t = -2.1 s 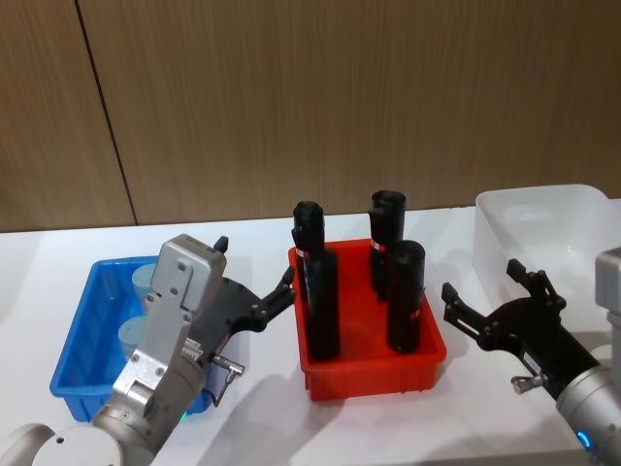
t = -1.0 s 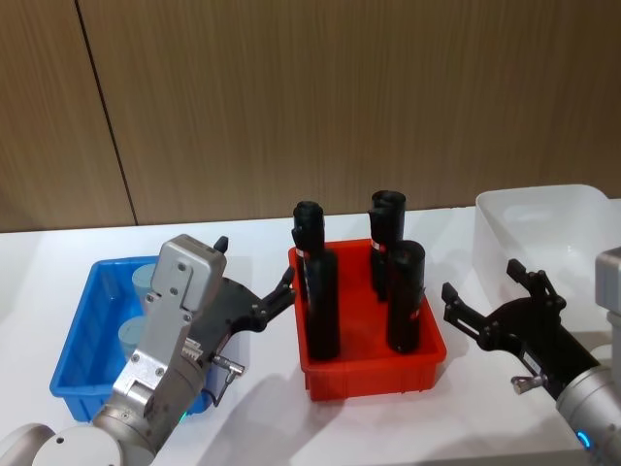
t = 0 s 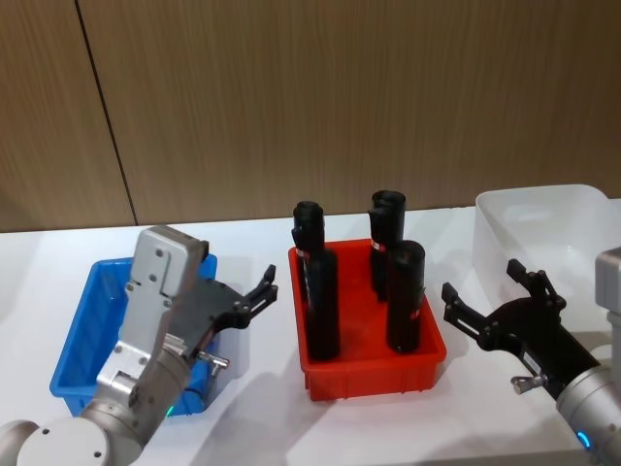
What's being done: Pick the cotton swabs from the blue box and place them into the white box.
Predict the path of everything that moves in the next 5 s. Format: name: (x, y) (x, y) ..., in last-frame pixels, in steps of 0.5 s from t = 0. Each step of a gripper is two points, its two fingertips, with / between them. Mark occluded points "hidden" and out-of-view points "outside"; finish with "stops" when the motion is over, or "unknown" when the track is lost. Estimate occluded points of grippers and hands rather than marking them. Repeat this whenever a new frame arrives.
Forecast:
cotton swab jar with blue lid: (144, 348) hidden hidden hidden hidden (144, 348) (144, 348) (144, 348) (144, 346) (145, 344) (157, 310)
robot's left gripper: (205, 253)/(268, 276) (169, 264)/(233, 280) (129, 287)/(193, 295) (97, 309)/(161, 312) (88, 319)/(150, 321) (92, 328)/(152, 331) (103, 335)/(161, 339) (108, 336)/(163, 340) (117, 337)/(160, 340) (123, 334)/(159, 336) (129, 300)/(166, 305)

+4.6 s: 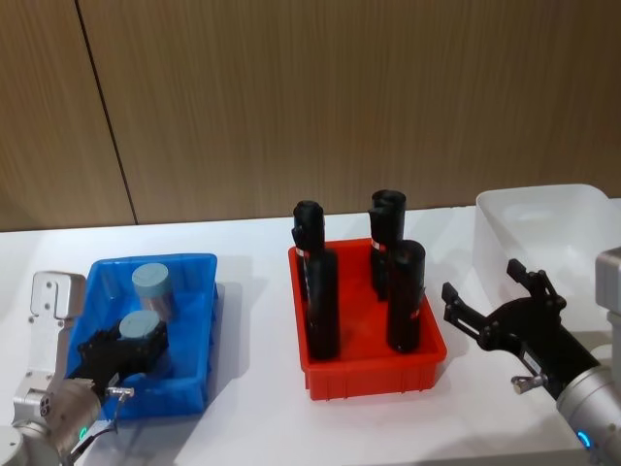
cotton swab jar with blue lid: (146, 344) (160, 302) (201, 265) (263, 233) (315, 219) (339, 212) (346, 211) stops
robot's left gripper: (124, 331)/(160, 334) (132, 289)/(170, 296) (176, 240)/(215, 254) (243, 209)/(279, 227) (301, 192)/(335, 210) (321, 186)/(355, 204) (327, 184)/(361, 203) stops
robot's right gripper: (446, 287)/(508, 264) (446, 287)/(508, 264) (446, 287)/(508, 264) (446, 287)/(508, 264) (446, 287)/(508, 264) (446, 287)/(509, 264) (438, 290)/(499, 265) (416, 288)/(471, 260) (391, 273)/(443, 242) (364, 265)/(415, 232) (344, 258)/(393, 224)

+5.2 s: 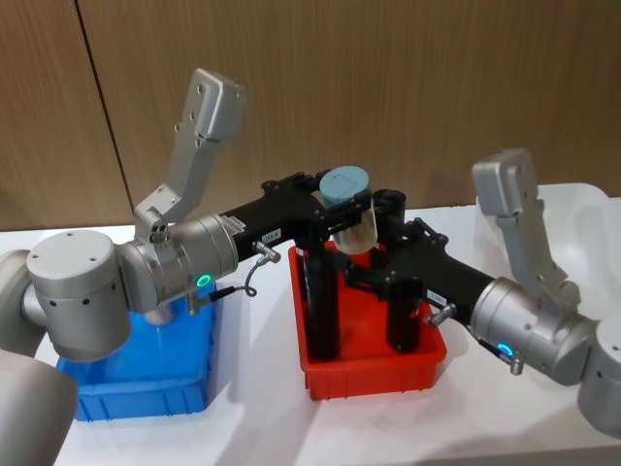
cotton swab jar with blue lid: (348, 211) (348, 211) (346, 211) (343, 208) (344, 204) (370, 202) (412, 200) (457, 201) (510, 211) (563, 220) (576, 266)
robot's right gripper: (336, 255)/(386, 220) (323, 249)/(372, 215) (325, 237)/(356, 215) (322, 233)/(354, 211) (323, 229)/(355, 207) (338, 228)/(370, 207) (388, 226)/(421, 209) (438, 214)/(473, 199) (506, 212)/(542, 201) (546, 230)/(583, 223) (555, 251)/(603, 245)

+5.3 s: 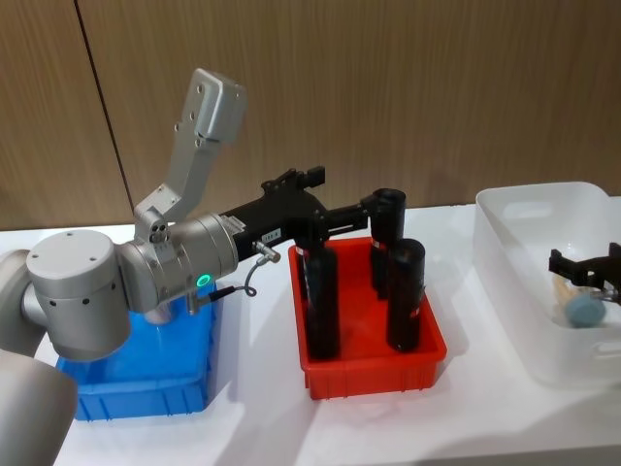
robot's left gripper: (321, 179)/(371, 207) (321, 179)/(371, 207) (321, 179)/(371, 207) (319, 181)/(369, 209) (291, 202)/(344, 231) (258, 224)/(316, 254) (229, 244)/(292, 273) (224, 248)/(287, 277) stops
robot's right gripper: (553, 253)/(610, 246) (555, 235)/(612, 228) (559, 207)/(619, 198) (559, 200)/outside (524, 224)/(586, 210) (480, 257)/(542, 239) (447, 285)/(510, 263) (446, 287)/(508, 264) (446, 287)/(508, 264) (442, 302)/(499, 280) (429, 303)/(480, 282)

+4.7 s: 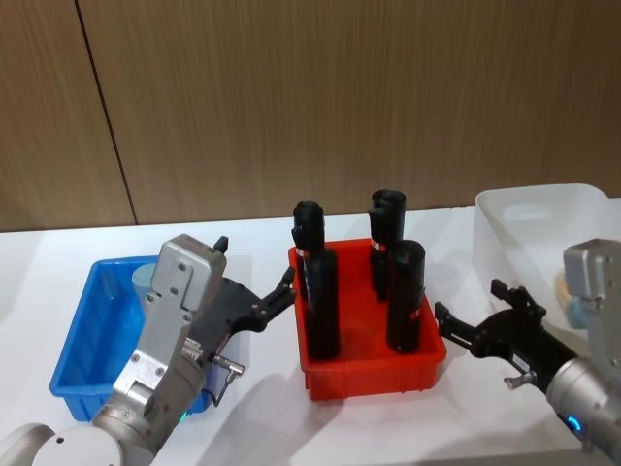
black garbage bag roll: (406, 296) (406, 296) (405, 296) (400, 297) (396, 297) (397, 291) (414, 252) (457, 202) (505, 184) (520, 216) (534, 249)
robot's right gripper: (437, 306)/(491, 284) (424, 299)/(473, 277) (409, 284)/(456, 263) (388, 280)/(432, 259) (373, 280)/(407, 262) (378, 272)/(399, 261) (398, 226)/(419, 216) (442, 174)/(467, 165) (502, 149)/(529, 141) (543, 159)/(571, 153) (556, 177)/(583, 173)

